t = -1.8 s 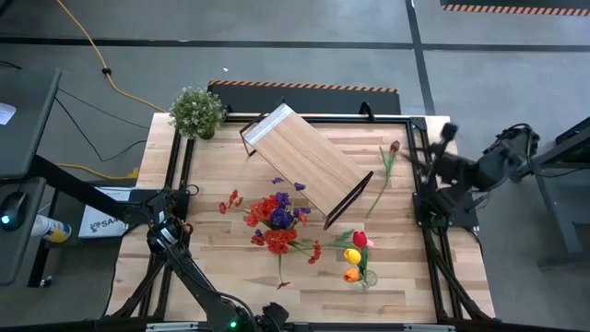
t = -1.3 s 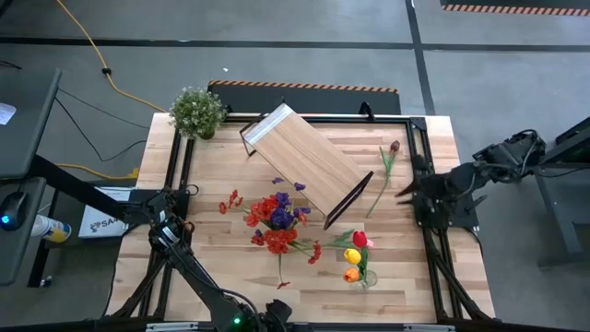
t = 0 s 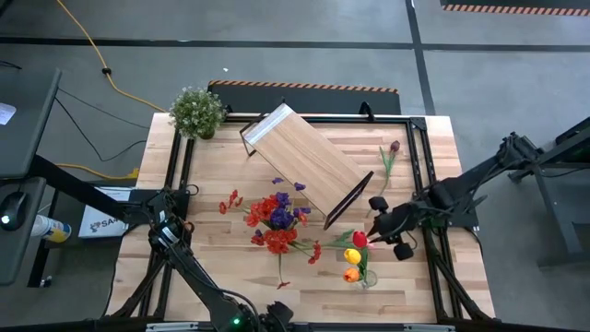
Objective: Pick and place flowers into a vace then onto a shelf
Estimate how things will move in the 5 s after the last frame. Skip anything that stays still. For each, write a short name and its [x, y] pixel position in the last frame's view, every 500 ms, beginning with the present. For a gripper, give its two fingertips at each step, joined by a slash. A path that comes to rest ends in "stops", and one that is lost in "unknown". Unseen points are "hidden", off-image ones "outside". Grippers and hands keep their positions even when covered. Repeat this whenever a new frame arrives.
robot's right gripper: [367, 243]/[365, 238] [364, 245]/[362, 241] [364, 245]/[361, 236] [359, 245]/[355, 234] [353, 250]/[351, 239] [353, 250]/[351, 239] [354, 251]/[353, 239] [355, 251]/[355, 241] [358, 248]/[358, 241] [366, 246]/[366, 238] [380, 236]/[380, 226]

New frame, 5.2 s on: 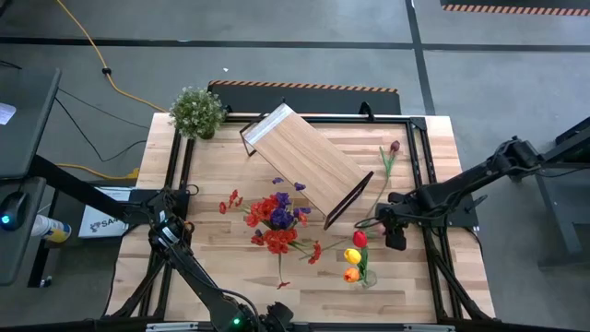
pink tulip: [351, 239] [351, 239] [351, 239] [351, 239] [351, 239] [352, 239] [353, 239] [358, 237] [365, 236] [372, 235] [374, 235]
robot's right gripper: [381, 234]/[382, 224] [380, 233]/[381, 221] [371, 237]/[369, 225] [369, 240]/[367, 228] [369, 240]/[368, 229] [373, 236]/[373, 228] [378, 234]/[379, 229] [383, 231]/[384, 227] [387, 234]/[387, 230] [395, 232]/[396, 228] [395, 236]/[397, 228]

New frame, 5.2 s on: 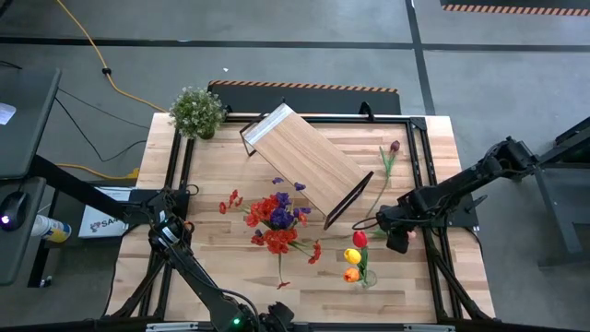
pink tulip: [374, 235] [375, 235] [375, 235] [375, 235] [375, 235] [376, 235] [378, 233] [384, 226] [389, 217] [393, 218] [395, 223]
robot's right gripper: [396, 238]/[399, 229] [396, 239]/[399, 229] [395, 238]/[397, 228] [395, 236]/[398, 228] [394, 238]/[397, 229] [393, 237]/[395, 230] [397, 232]/[397, 231] [406, 225]/[406, 225] [409, 209]/[409, 209] [412, 217]/[412, 216] [423, 229]/[423, 229]

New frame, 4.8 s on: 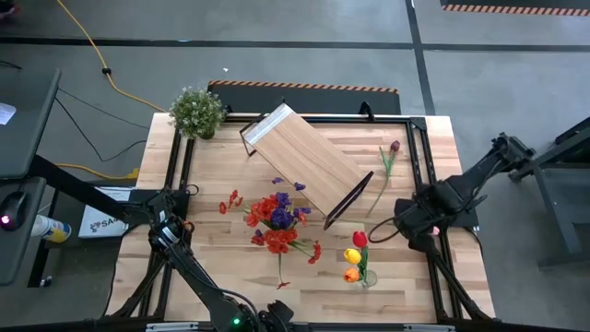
pink tulip: [395, 223] [394, 222] [393, 222] [388, 215] [382, 207] [383, 200] [386, 195] [382, 199] [368, 216] [355, 212] [352, 216]
robot's left gripper: outside outside outside outside outside [331, 324]/outside [333, 278]/[341, 297] [315, 245]/[319, 263] [308, 241]/[309, 258] [319, 244]/[321, 257] [327, 238]/[332, 247]
robot's right gripper: [418, 224]/[418, 223] [428, 233]/[429, 233] [426, 234]/[426, 233] [411, 222]/[411, 221] [406, 212]/[406, 212] [400, 201]/[400, 201] [393, 191]/[393, 190] [394, 168]/[394, 168] [381, 174]/[381, 173] [372, 179]/[372, 179] [371, 181]/[371, 181]

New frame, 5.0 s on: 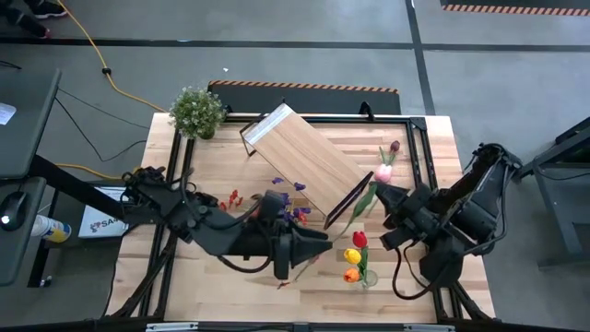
pink tulip: [352, 216] [354, 220] [359, 231] [358, 234] [357, 236] [356, 238] [357, 240] [357, 240] [357, 240] [358, 238] [359, 235]
robot's left gripper: [327, 238]/[332, 247] [321, 238]/[328, 245] [323, 237]/[331, 242] [336, 255]/[344, 260] [337, 256]/[345, 261] [337, 258]/[346, 263] [347, 262]/[350, 264] [351, 261]/[352, 262] stops
robot's right gripper: [371, 181]/[371, 181] [371, 185]/[371, 185] [373, 193]/[374, 193] [372, 195]/[372, 194] [371, 196]/[371, 196] [370, 198]/[370, 198] [369, 199]/[369, 199] [369, 199]/[369, 199] [368, 201]/[368, 201] [370, 198]/[370, 197] [369, 194]/[370, 192]

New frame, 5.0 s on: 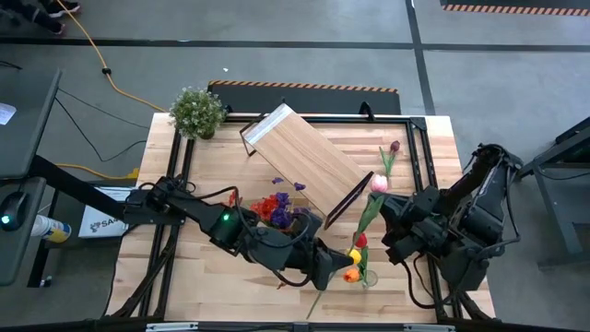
pink tulip: [359, 235] [358, 232] [359, 219] [362, 209] [371, 211] [379, 219] [381, 223] [379, 223] [378, 219] stops
robot's left gripper: [352, 261]/[353, 262] [351, 260]/[352, 261] [350, 248]/[351, 250] [355, 240]/[357, 242] [359, 242]/[360, 245] [363, 252]/[363, 256] [364, 257]/[364, 260] [364, 256]/[364, 260] [363, 250]/[364, 253] [363, 246]/[363, 250] [364, 242]/[364, 246]
robot's right gripper: [369, 194]/[370, 192] [371, 200]/[377, 191] [381, 224]/[390, 211] [387, 241]/[396, 222] [384, 253]/[384, 229] [381, 250]/[375, 227] [378, 246]/[369, 225] [369, 243]/[361, 221] [370, 246]/[360, 225] [374, 254]/[363, 233] [373, 252]/[364, 234]

